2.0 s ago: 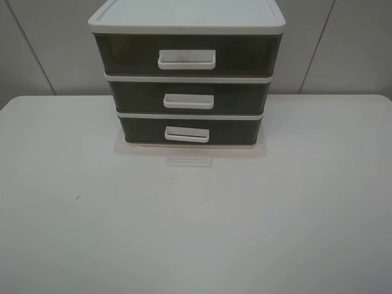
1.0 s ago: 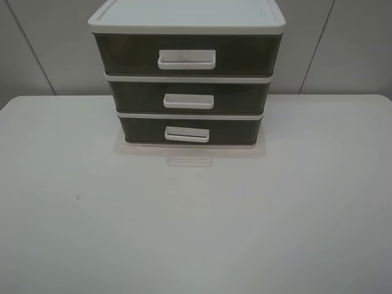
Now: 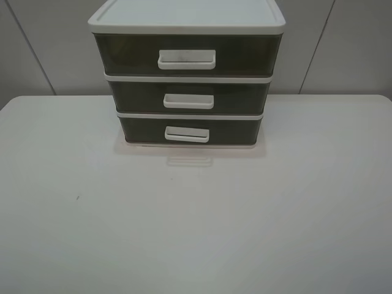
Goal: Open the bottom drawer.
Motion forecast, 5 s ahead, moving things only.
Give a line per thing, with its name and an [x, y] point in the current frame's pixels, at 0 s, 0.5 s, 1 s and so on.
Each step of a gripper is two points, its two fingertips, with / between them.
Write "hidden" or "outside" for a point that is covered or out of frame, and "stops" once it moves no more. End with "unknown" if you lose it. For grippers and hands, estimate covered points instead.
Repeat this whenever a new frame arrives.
black robot gripper: outside outside [361, 245]/[375, 175] [330, 238]/[342, 175] [259, 258]/[265, 192] [201, 243]/[209, 185] [171, 191]/[191, 152] [170, 180]/[189, 144] [171, 163]/[189, 130] [175, 164]/[189, 130] [176, 166]/[188, 131]

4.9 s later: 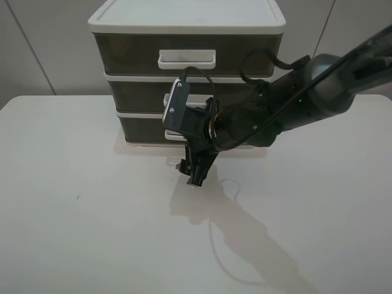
black robot gripper: [176, 167]/[188, 132] [177, 165]/[188, 131] [178, 164]/[187, 130] [184, 167]/[193, 132] [187, 177]/[198, 141] [186, 169]/[200, 135] [185, 160]/[203, 130] [184, 160]/[202, 131] [182, 163]/[201, 133] [178, 164]/[196, 134] [175, 165]/[192, 135]

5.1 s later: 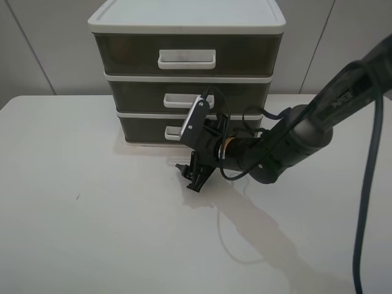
translucent brown drawer with white handle: [190, 130] [190, 130] [190, 131] [190, 132] [190, 133] [189, 134] [189, 135] [190, 138] [188, 142] [187, 147] [185, 152]
black robot gripper: [175, 165]/[192, 135] [178, 168]/[192, 137] [181, 172]/[194, 138] [182, 173]/[194, 140] [185, 169]/[193, 142] [187, 154]/[190, 145] [188, 155]/[190, 148] [193, 160]/[194, 154] [190, 170]/[192, 164] [189, 179]/[190, 173] [184, 191]/[185, 184]

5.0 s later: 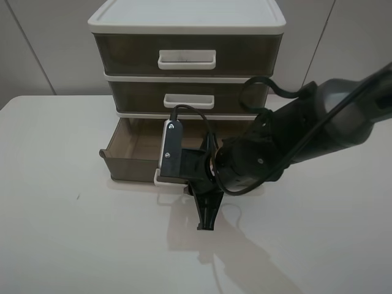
translucent brown drawer with white handle: [185, 151] [184, 155] [184, 159] [184, 161] stops
black robot gripper: [184, 190]/[185, 183] [182, 200]/[183, 193] [181, 208]/[182, 200] [183, 212]/[184, 204] [184, 214]/[184, 206] [185, 219]/[184, 205] [186, 236]/[183, 191] [183, 228]/[180, 177] [213, 175]/[230, 136] outside outside

